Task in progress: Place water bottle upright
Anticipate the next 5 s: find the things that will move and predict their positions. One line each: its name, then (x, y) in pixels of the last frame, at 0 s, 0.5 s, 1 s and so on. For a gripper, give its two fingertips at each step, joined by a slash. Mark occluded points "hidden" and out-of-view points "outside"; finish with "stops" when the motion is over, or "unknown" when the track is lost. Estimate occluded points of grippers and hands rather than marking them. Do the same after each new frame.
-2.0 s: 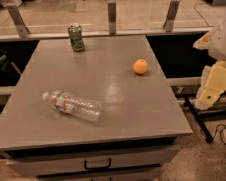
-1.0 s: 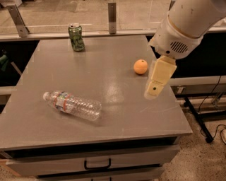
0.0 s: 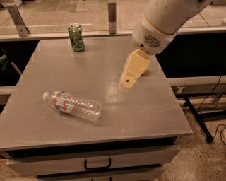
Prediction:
clear plastic water bottle: (73, 105) (73, 105) (73, 105) (73, 105) (73, 105) (77, 100) (77, 93) (75, 70) (72, 54) (72, 52) (70, 43)
robot gripper: (123, 90)/(135, 40) (89, 89)/(106, 40) (58, 94)/(81, 45) (54, 103)/(79, 59) (50, 113)/(78, 73) (60, 106)/(72, 86) (61, 98)/(71, 83) (59, 74)/(68, 61) (56, 58)/(66, 44) (55, 57)/(65, 43) (55, 47)/(65, 33)

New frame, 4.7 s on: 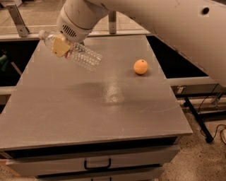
clear plastic water bottle: (71, 51) (69, 39) (68, 35) (66, 34) (61, 32) (54, 31) (53, 40) (53, 48) (53, 50) (55, 53) (59, 59)
robot gripper: (55, 55)/(65, 41) (55, 44)/(65, 29) (54, 40)/(64, 24) (52, 39)/(62, 23) (46, 35)/(56, 18) (40, 32)/(51, 15) (40, 40)/(52, 24) (40, 48)/(53, 33) (40, 49)/(54, 35) (42, 52)/(57, 39) (46, 56)/(61, 45)

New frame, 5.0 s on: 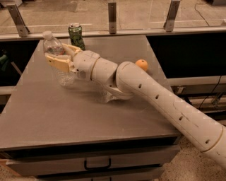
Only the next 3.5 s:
clear plastic water bottle: (59, 59) (61, 61) (62, 63) (64, 63) stops
robot gripper: (46, 56)/(61, 45) (48, 58)/(63, 46) (51, 60)/(65, 48) (53, 61)/(67, 49) (52, 66)/(69, 52) (55, 74)/(85, 44) (74, 68)/(110, 28) (93, 59)/(129, 15)

